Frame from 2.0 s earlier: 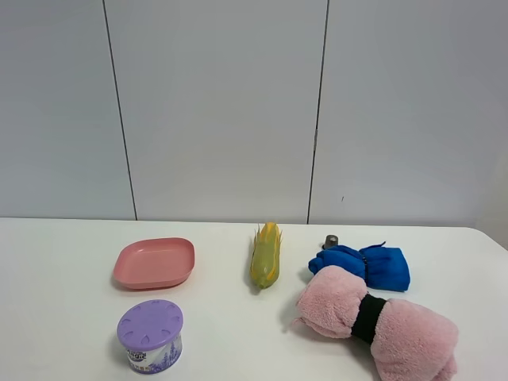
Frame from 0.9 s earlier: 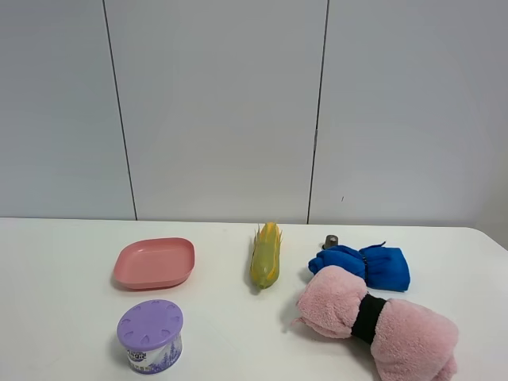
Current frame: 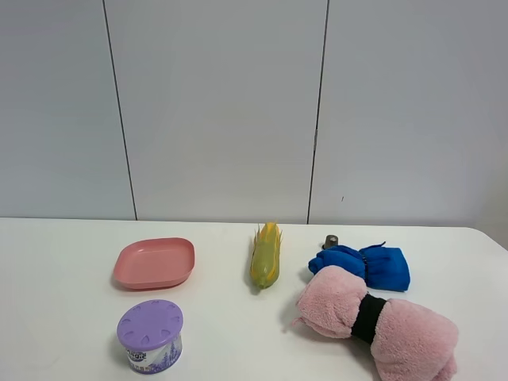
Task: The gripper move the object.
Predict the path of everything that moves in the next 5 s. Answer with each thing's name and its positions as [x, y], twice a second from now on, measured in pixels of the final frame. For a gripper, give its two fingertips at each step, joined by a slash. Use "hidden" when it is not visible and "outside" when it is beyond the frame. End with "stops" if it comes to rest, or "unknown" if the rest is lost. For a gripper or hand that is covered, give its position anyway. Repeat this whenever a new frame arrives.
black robot gripper: outside outside outside outside outside [387, 269]/[418, 244] [362, 309]/[391, 278] [331, 319]/[361, 279] [343, 321]/[374, 278] [349, 364]/[376, 315] [360, 357]/[374, 331]

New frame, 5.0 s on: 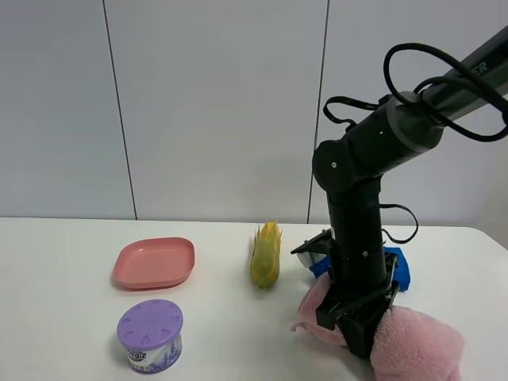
rolled pink towel with black band: [380, 330] [263, 214] [169, 125] [139, 180] [127, 191] [129, 205] [132, 224] [122, 228] stops
pink plastic plate: [154, 263] [154, 263] [154, 263] [154, 263] [154, 263] [154, 263] [154, 263] [149, 252] stops
black robot gripper: [361, 356]/[374, 332] [240, 233]/[259, 208] [148, 140]/[168, 117] [124, 191]/[142, 175] [116, 202]/[132, 187] [117, 217]/[133, 202] [108, 237]/[142, 216] [97, 220]/[144, 197] outside outside outside

